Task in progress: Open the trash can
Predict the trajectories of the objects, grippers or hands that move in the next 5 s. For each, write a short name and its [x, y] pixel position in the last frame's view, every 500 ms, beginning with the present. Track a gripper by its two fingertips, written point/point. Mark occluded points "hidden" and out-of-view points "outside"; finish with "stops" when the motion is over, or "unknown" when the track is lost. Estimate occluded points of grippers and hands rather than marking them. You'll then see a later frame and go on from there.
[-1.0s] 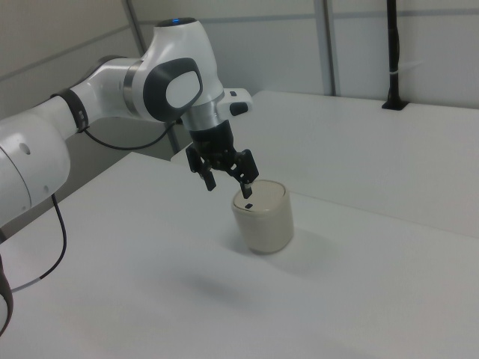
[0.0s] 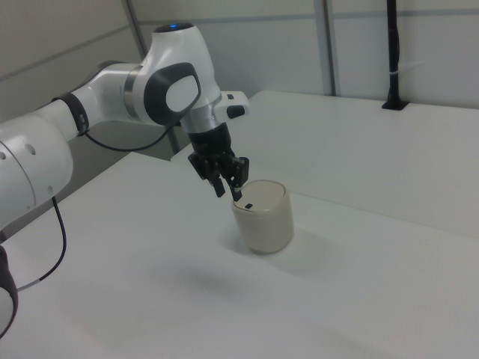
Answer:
gripper: [239, 199]/[223, 195] [251, 201]/[251, 201] [250, 207]/[250, 207] [252, 208]/[252, 208] [253, 208]/[252, 208] [252, 207]/[252, 207] [248, 186]/[235, 183] [250, 183]/[222, 175] [243, 195]/[213, 187] [246, 192]/[215, 185] [246, 192]/[215, 185]

